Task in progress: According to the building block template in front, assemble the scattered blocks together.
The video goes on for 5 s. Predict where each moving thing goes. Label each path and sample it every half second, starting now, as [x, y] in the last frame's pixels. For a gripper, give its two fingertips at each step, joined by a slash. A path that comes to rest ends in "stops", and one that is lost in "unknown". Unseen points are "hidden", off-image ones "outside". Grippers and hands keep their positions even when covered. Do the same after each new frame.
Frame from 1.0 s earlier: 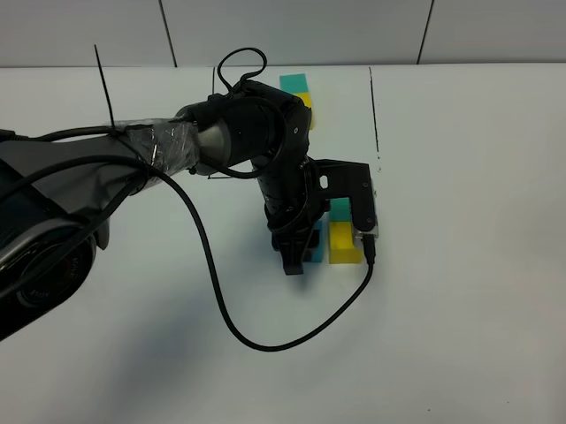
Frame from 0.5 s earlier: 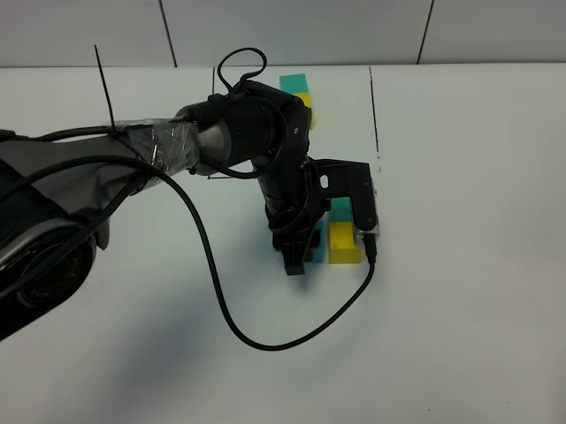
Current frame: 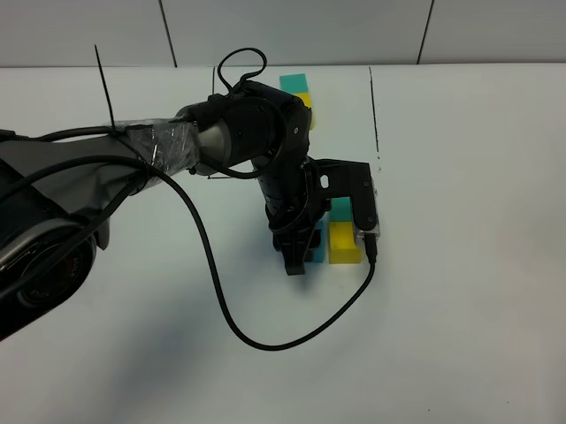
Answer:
black gripper: [306, 259]/[314, 237] [306, 259]/[314, 237] [310, 259]/[317, 237] [311, 260]/[318, 237] [312, 260]/[319, 238] [312, 262]/[319, 241] [310, 266]/[318, 245] [308, 265]/[317, 245] [294, 233]/[306, 213] [205, 154]/[218, 129] [75, 104]/[83, 67]

